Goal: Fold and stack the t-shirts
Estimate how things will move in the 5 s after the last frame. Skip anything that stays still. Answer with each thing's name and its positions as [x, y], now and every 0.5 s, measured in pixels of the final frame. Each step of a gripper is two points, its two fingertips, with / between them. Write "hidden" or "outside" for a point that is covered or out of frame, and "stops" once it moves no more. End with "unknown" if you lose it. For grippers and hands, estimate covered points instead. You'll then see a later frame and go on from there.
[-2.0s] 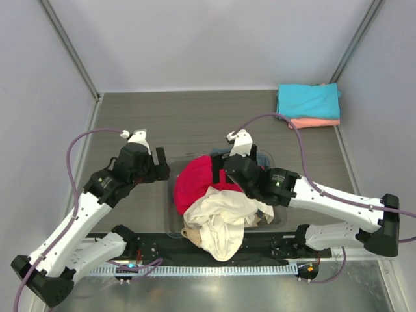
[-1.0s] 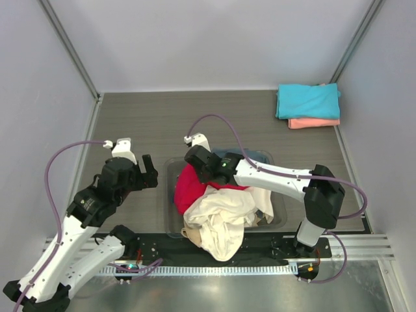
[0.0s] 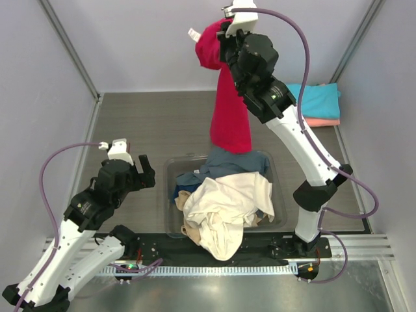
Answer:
red t-shirt: [228, 88] [216, 99] [222, 127] stops
clear plastic bin of clothes: [225, 195] [225, 195] [225, 195] [224, 195] [201, 187] [152, 166] [118, 146] [114, 135] [115, 124] [115, 120] [115, 120]
robot's left gripper: [131, 173]/[154, 171] [130, 173]/[154, 170] [144, 177]/[166, 177] [153, 187]/[172, 185] [153, 182]/[154, 182] [100, 188]/[100, 188] [83, 183]/[83, 182] [80, 157]/[80, 156] [87, 154]/[79, 133] [83, 162]/[87, 139] [112, 173]/[129, 157]
robot's right gripper: [220, 30]/[223, 30] [222, 57]/[230, 55] [245, 108]/[268, 107] [256, 148]/[279, 151] [254, 160]/[276, 164] [252, 161]/[273, 165] [249, 162]/[270, 165] [243, 167]/[263, 169] [240, 166]/[260, 168] [240, 162]/[260, 164] [202, 150]/[222, 147]

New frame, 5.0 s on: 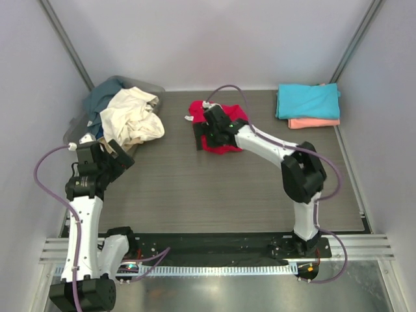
red t-shirt: [221, 127] [222, 126] [224, 129] [220, 146] [224, 170] [224, 170] [224, 170] [224, 170] [218, 178] stops
robot's left gripper: [113, 175]/[132, 159] [115, 174]/[135, 160] [116, 173]/[136, 160] [115, 173]/[134, 160] [138, 170]/[158, 162] [169, 145]/[182, 139] [181, 142]/[190, 137] [188, 138]/[188, 138] [171, 135]/[171, 135] [168, 150]/[168, 150] [167, 153]/[168, 153]
robot's right gripper: [199, 147]/[219, 143] [205, 145]/[221, 139] [223, 142]/[223, 142] [251, 138]/[276, 138] [243, 166]/[265, 166] [227, 174]/[247, 171] [228, 176]/[248, 172] [227, 178]/[246, 174] [206, 212]/[221, 203] [218, 223]/[230, 216] [211, 219]/[223, 212]

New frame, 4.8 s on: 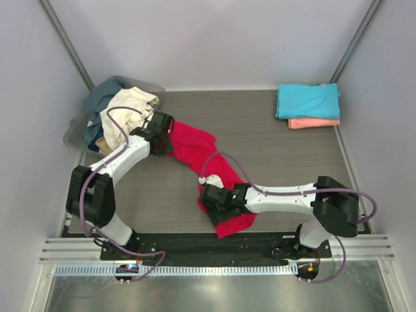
red t-shirt: [216, 178] [216, 178] [216, 178] [212, 174] [208, 170] [199, 167] [208, 197] [206, 203] stops
robot's left gripper: [168, 152]/[168, 152] [167, 154]/[168, 154] [167, 154]/[167, 154] [155, 143]/[156, 143] [123, 134]/[123, 134] [99, 144]/[99, 144] [152, 146]/[167, 142] [154, 180]/[165, 174] [165, 193]/[174, 189] [162, 195]/[171, 191] [165, 196]/[171, 194]
robot's right gripper: [214, 222]/[226, 214] [213, 217]/[220, 213] [218, 211]/[218, 211] [234, 184]/[234, 184] [269, 142]/[269, 142] [329, 136]/[329, 136] [296, 142]/[296, 142] [270, 166]/[270, 166] [260, 168]/[260, 168] stops

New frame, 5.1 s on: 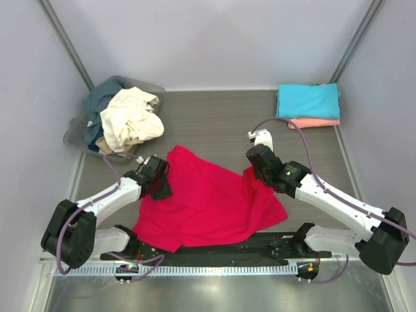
red t-shirt: [206, 203] [206, 203] [207, 203] [208, 203] [215, 188] [231, 191] [275, 203] stops
robot's left gripper: [165, 196]/[171, 194] [167, 195]/[167, 195] [166, 179]/[166, 179] [153, 163]/[153, 163] [98, 142]/[98, 142] [66, 116]/[66, 116] [174, 104]/[177, 103] [205, 182]/[216, 185] [218, 212]/[229, 217] [222, 214]/[233, 221] [231, 214]/[233, 216]
robot's right gripper: [260, 166]/[260, 166] [260, 166]/[260, 166] [262, 165]/[262, 165] [273, 151]/[273, 151] [321, 144]/[321, 144] [367, 135]/[367, 135] [291, 125]/[291, 125] [295, 134]/[295, 134] [290, 138]/[290, 138] stops

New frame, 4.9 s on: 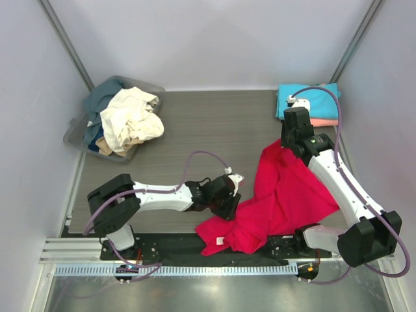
red t-shirt: [278, 203] [277, 203] [238, 189] [222, 195] [220, 185] [220, 182] stops
robot's left gripper: [228, 214]/[235, 218] [224, 199]/[224, 199] [154, 154]/[154, 154] [92, 135]/[92, 135] [136, 81]/[136, 81] [153, 121]/[174, 124] [153, 141]/[177, 139] [156, 170]/[178, 168] [148, 169]/[170, 167] stops
robot's right gripper: [288, 138]/[288, 138] [287, 138]/[287, 138] [300, 138]/[300, 138] [330, 183]/[330, 183] [309, 115]/[309, 115] [281, 132]/[304, 136] [271, 139]/[285, 142] [263, 141]/[273, 142] [268, 139]/[270, 139] [281, 135]/[281, 135] [285, 126]/[299, 128]

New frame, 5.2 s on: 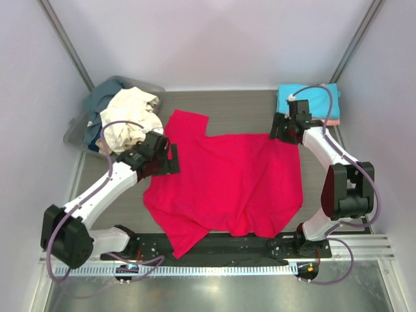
red t-shirt: [222, 181] [222, 179] [217, 164] [214, 157] stops
robot's left gripper: [156, 171]/[177, 169] [170, 171]/[189, 168] [164, 145]/[181, 140] [160, 129]/[179, 123] [139, 158]/[160, 153] [137, 174]/[158, 169] [138, 174]/[159, 169] [138, 174]/[159, 169] [148, 191]/[168, 185] [148, 224]/[166, 217] [154, 229]/[171, 221]
robot's right gripper: [270, 138]/[284, 141] [262, 152]/[275, 157] [257, 128]/[268, 132] [255, 125]/[270, 129] [261, 160]/[272, 161] [268, 174]/[277, 175] [270, 176]/[278, 177] [276, 177]/[276, 177] [284, 169]/[284, 169] [285, 177]/[285, 177] [285, 179]/[285, 179]

